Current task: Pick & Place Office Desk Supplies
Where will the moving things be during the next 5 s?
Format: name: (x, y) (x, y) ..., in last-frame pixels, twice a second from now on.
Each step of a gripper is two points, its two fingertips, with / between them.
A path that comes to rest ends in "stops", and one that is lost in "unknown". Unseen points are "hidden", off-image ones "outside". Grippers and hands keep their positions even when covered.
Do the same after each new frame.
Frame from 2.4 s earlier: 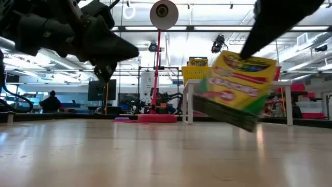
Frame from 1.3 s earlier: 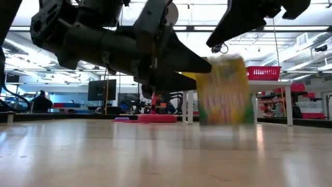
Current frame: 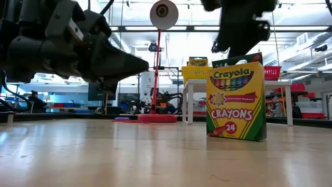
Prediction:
yellow Crayola crayon box: (237, 99) (237, 99) (214, 51) (199, 43) (198, 56) (197, 65) stops
robot's left gripper: (148, 68)/(147, 66) (139, 79)/(139, 79) (134, 79)/(134, 79) (144, 66)/(144, 66) (145, 68)/(145, 68) (145, 69)/(145, 69) (145, 69)/(145, 69) (132, 84)/(132, 84) (122, 108)/(123, 108) (126, 120)/(125, 122) (132, 111)/(132, 111)
robot's right gripper: (223, 51)/(231, 64) (233, 79)/(236, 84) (213, 28)/(214, 32) (201, 37)/(200, 37) (199, 49)/(198, 50) (198, 57)/(196, 56) (203, 51)/(201, 49) (209, 32)/(209, 32) (212, 44)/(212, 44) (219, 30)/(219, 30) (217, 35)/(217, 36)

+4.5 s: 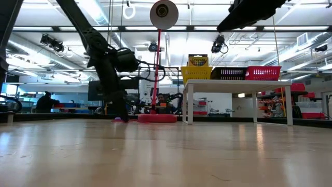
thin red cable: (130, 121) (126, 118) (175, 102) (175, 96) (195, 67) (214, 53) (223, 59) (228, 69) (232, 71) hidden hidden
robot's left gripper: (126, 120)/(125, 122) (132, 111)/(132, 111) (166, 79)/(166, 79) (172, 68)/(172, 68) (168, 53)/(167, 50) (168, 42)/(167, 38) (152, 64)/(152, 64) (135, 93)/(137, 92) (125, 97)/(130, 95) (122, 98)/(126, 96) (121, 106)/(123, 105)
robot's right gripper: (219, 30)/(219, 30) (217, 35)/(217, 36) (201, 70)/(203, 71) (173, 78)/(176, 77) (186, 59)/(186, 59) (215, 14)/(215, 14) (223, 42)/(223, 42) (223, 59)/(225, 59) (225, 56)/(234, 60) (225, 59)/(235, 66) (233, 36)/(234, 39)

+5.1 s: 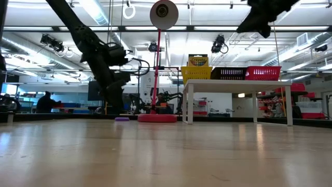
purple ring: (122, 119) (122, 119) (122, 118) (136, 97) (167, 81) (195, 64) (215, 49) (235, 39) (254, 28) (257, 57) (254, 70)
robot's left gripper: (120, 110)/(123, 109) (123, 117)/(124, 117) (120, 119)/(120, 119) (128, 95)/(128, 95) (164, 67)/(164, 66) (198, 56)/(198, 55) (201, 50)/(201, 47) (180, 38)/(180, 25) (157, 49)/(157, 47) (138, 50)/(138, 50) (126, 51)/(126, 51)
robot's right gripper: (236, 33)/(236, 33) (243, 16)/(243, 17) (245, 12)/(245, 13) (250, 24)/(250, 24) (236, 65)/(235, 65) (211, 57)/(206, 52) (206, 51)/(206, 51) (222, 43)/(222, 43) (251, 18)/(251, 18) (255, 57)/(255, 57) (248, 66)/(254, 65)

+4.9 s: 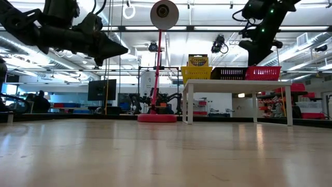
robot's left gripper: (128, 51)/(128, 50) (119, 45)/(119, 45) (113, 38)/(113, 38) (96, 32)/(96, 32) (94, 42)/(94, 42) (94, 48)/(94, 48) stops
robot's right gripper: (249, 67)/(253, 66) (245, 48)/(249, 49) (240, 39)/(240, 40) (256, 33)/(256, 33) (255, 41)/(255, 41) (253, 57)/(253, 58) stops

